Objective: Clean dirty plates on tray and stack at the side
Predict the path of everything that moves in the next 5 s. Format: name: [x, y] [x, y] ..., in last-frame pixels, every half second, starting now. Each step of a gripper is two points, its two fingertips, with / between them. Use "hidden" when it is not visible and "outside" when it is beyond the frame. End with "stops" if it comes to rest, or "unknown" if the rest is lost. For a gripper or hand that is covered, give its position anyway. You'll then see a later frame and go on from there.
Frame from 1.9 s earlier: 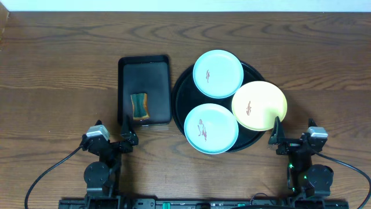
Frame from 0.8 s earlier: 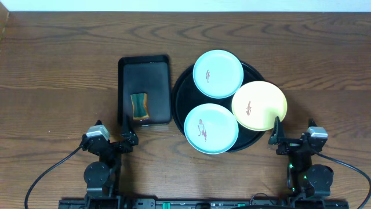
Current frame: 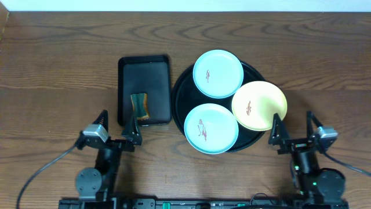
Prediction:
green and orange sponge: [140, 107] [140, 107] [140, 107] [140, 107] [140, 107] [140, 107] [141, 109] [141, 111] [143, 111] [157, 99] [179, 109]
robot's left gripper: [105, 110]/[131, 110] [110, 93]/[137, 88] [129, 106]/[145, 101] [139, 115]/[141, 115] [130, 101]/[141, 98] [139, 99]/[140, 99] [134, 102]/[146, 100] [144, 109]/[145, 109] [143, 105]/[144, 105] [156, 98]/[157, 98] [182, 107]/[183, 107]
robot's right gripper: [277, 113]/[307, 111] [262, 89]/[290, 90] [253, 87]/[271, 90] [252, 90]/[268, 93] [251, 90]/[268, 93] [251, 91]/[268, 95] [252, 93]/[269, 98] [253, 94]/[270, 98] [242, 108]/[254, 107] [236, 129]/[247, 128] [233, 129]/[236, 129]

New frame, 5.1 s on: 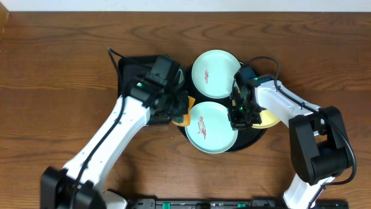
green and orange sponge: [183, 111] [207, 125] [201, 124] [192, 113] [208, 113] [192, 123] [191, 113] [182, 103] [149, 97] [139, 111] [139, 110]
light blue plate: [211, 127] [210, 126] [207, 124] [206, 121] [208, 120] [208, 120] [208, 120] [208, 120] [209, 118] [206, 102] [186, 71]
robot's left gripper: [183, 109]/[184, 109] [208, 124]/[209, 124] [197, 121]/[198, 120] [191, 109]/[192, 109] [208, 111]/[209, 111] [183, 121]/[184, 121] [187, 105]/[188, 105] [179, 88]/[181, 88] [138, 94]/[139, 94] [125, 102]/[140, 96] [115, 103]/[133, 95]
robot's right gripper: [234, 128]/[235, 128] [234, 127]/[234, 127] [232, 127]/[232, 127] [231, 126]/[231, 126] [233, 125]/[233, 125] [232, 125]/[232, 125] [232, 126]/[232, 126] [235, 126]/[235, 126] [234, 125]/[234, 125] [232, 95]/[232, 95] [213, 62]/[213, 62]

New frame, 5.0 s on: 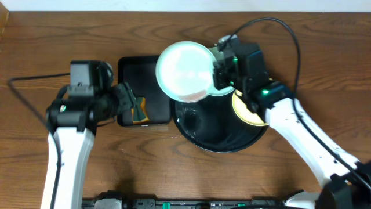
light blue plate: [186, 71] [186, 74] [199, 86] [209, 92] [213, 94] [212, 94] [216, 94] [219, 98] [272, 87] [329, 93] [322, 102]
robot's left gripper: [115, 103]/[133, 95] [107, 111]/[128, 103] [107, 110]/[129, 103] [107, 110]/[129, 103] [105, 111]/[131, 102] stops
robot's right gripper: [213, 62]/[213, 62] [211, 62]/[211, 62] [223, 71]/[223, 71] [230, 78]/[230, 78] [227, 85]/[227, 85] [228, 85]/[228, 85] [235, 85]/[235, 85] [241, 91]/[241, 91] [303, 85]/[303, 85] [357, 122]/[357, 122] [341, 105]/[349, 116]

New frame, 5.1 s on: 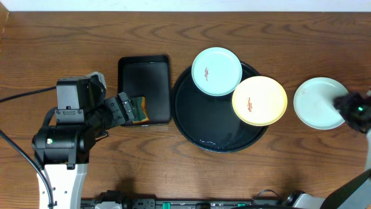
green and orange sponge: [139, 110] [139, 110] [139, 110] [139, 110] [139, 110] [139, 110] [139, 109] [139, 110] [141, 111] [142, 111] [155, 106]
yellow plate: [259, 101] [259, 101] [261, 101] [257, 106] [227, 114] [226, 117] [225, 119] stops
robot's left gripper: [104, 112]/[131, 102] [104, 112]/[131, 102] [104, 112]/[131, 102] [104, 112]/[131, 102] [104, 112]/[131, 102] [111, 110]/[137, 101] [127, 108]/[143, 103] [138, 103]/[139, 102] [135, 109]/[148, 107] [142, 115]/[143, 114] [147, 100]/[148, 100]
robot's right gripper: [333, 98]/[342, 108] [284, 93]/[296, 96] [286, 99]/[286, 99] [289, 108]/[289, 108] [250, 115]/[250, 115] [247, 110]/[255, 111] [247, 110]/[254, 110] [247, 110]/[254, 110] [247, 110]/[254, 110] [247, 110]/[254, 110] [250, 111]/[257, 111]

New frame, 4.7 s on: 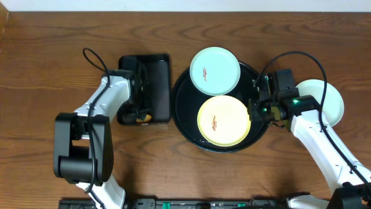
green and orange sponge: [143, 111] [166, 102] [197, 105] [202, 112] [206, 120] [223, 111] [207, 122] [207, 115] [207, 108] [207, 107] [200, 109]
robot's left gripper: [141, 113]/[143, 113] [164, 101]/[165, 101] [202, 109]/[204, 109] [226, 124]/[227, 124] [202, 122]/[204, 121] [222, 112]/[224, 111] [205, 125]/[206, 125] [184, 97]/[185, 97] [172, 91]/[174, 91] [208, 116]/[209, 116] [194, 102]/[195, 102]
robot's right gripper: [248, 109]/[253, 109] [245, 116]/[251, 116] [247, 117]/[247, 117] stops

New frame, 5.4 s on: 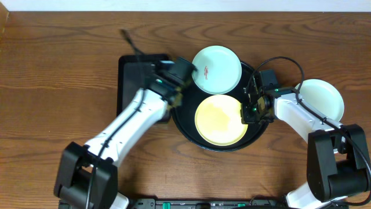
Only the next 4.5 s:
green and orange sponge: [175, 99] [147, 103] stops
yellow plate: [221, 120] [221, 120] [224, 115] [231, 106] [226, 104] [229, 105] [234, 107] [234, 107] [234, 107] [228, 101]
robot's left gripper: [160, 93]/[161, 93] [134, 101]/[143, 99] [119, 93]/[143, 86] stops
robot's right gripper: [245, 119]/[245, 119] [245, 119]/[245, 119] [247, 114]/[247, 114] [257, 96]/[257, 96] [243, 98]/[243, 98] [241, 97]/[241, 97] [241, 97]/[241, 97] [241, 97]/[241, 97] [241, 97]/[241, 97] [240, 94]/[240, 94]

